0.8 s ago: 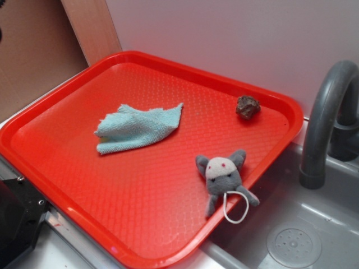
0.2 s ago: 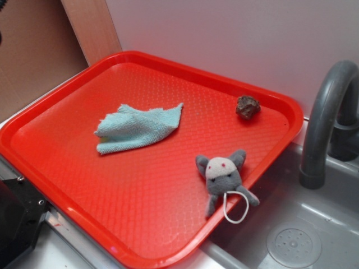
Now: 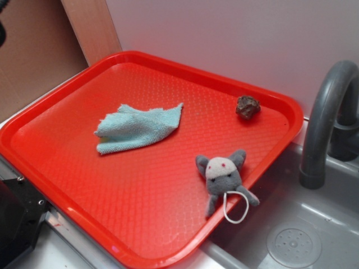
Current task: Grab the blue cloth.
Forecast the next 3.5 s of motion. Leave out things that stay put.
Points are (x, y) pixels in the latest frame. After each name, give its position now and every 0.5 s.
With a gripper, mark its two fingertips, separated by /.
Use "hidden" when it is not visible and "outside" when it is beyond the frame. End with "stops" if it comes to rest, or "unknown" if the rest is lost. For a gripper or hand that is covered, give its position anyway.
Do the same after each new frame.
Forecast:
light blue cloth: (139, 128) (139, 128) (139, 128) (139, 128) (139, 128) (138, 128) (134, 129) (98, 94)
robot's right gripper: outside outside (22, 45)/(6, 74) (78, 48)/(76, 74) (131, 80)/(126, 109) (146, 115)/(143, 139) (141, 127)/(139, 144) (88, 80)/(92, 86)

